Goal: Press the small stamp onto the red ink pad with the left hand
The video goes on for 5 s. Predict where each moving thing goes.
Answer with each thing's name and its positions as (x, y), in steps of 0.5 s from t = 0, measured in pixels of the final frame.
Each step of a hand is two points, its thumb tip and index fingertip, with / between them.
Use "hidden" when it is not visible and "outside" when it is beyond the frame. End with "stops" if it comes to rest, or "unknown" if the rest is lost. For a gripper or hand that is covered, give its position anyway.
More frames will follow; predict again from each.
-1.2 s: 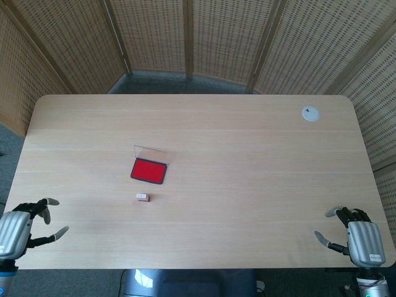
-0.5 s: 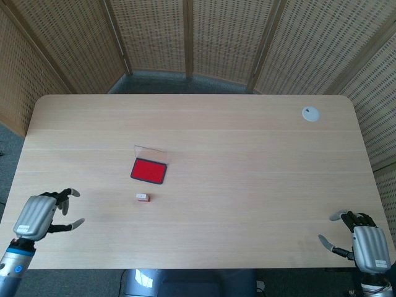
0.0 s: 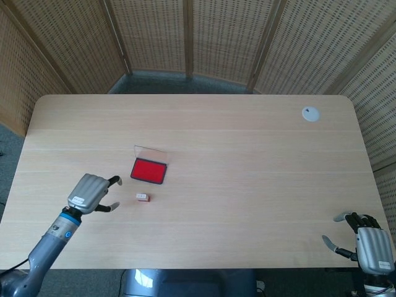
small white and red stamp: (143, 197) (143, 197) (143, 197) (143, 198) (144, 198) (143, 198) (139, 191) (137, 179) (142, 173) (146, 172) (147, 171)
left robot hand: (119, 203)/(121, 184) (134, 202)/(133, 191) (138, 202)/(137, 193) (142, 201)/(141, 192) (144, 201)/(142, 194) (144, 199)/(140, 194) (141, 192)/(135, 187) (139, 180)/(133, 174) (145, 174)/(140, 169) (150, 173)/(145, 168) (150, 173)/(145, 167)
right robot hand: (322, 236)/(334, 220) (323, 235)/(335, 220) (325, 235)/(337, 220) (326, 235)/(338, 220) (328, 235)/(340, 221) (329, 235)/(341, 221) stops

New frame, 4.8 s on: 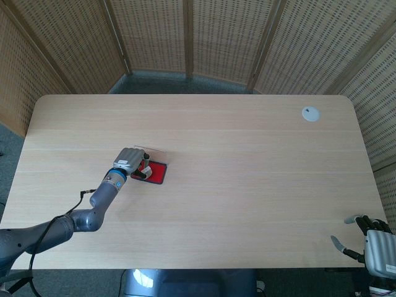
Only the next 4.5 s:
small white and red stamp: (147, 171) (147, 171) (139, 190) (130, 207) stops
left robot hand: (150, 173)/(145, 168) (150, 173)/(145, 167) (142, 192)/(137, 186) (132, 208)/(127, 203) (133, 210)/(128, 204) (134, 211)/(128, 205) (132, 213)/(127, 205) (130, 213)/(124, 204) (122, 211)/(113, 203) (98, 216)/(85, 209)
right robot hand: (331, 236)/(344, 222) (331, 236)/(344, 222) (328, 237)/(341, 222) (328, 237)/(340, 223) (330, 237)/(342, 223) (331, 238)/(344, 223) (331, 237)/(344, 223) (331, 237)/(344, 223) (329, 235)/(342, 221) (323, 234)/(335, 218)

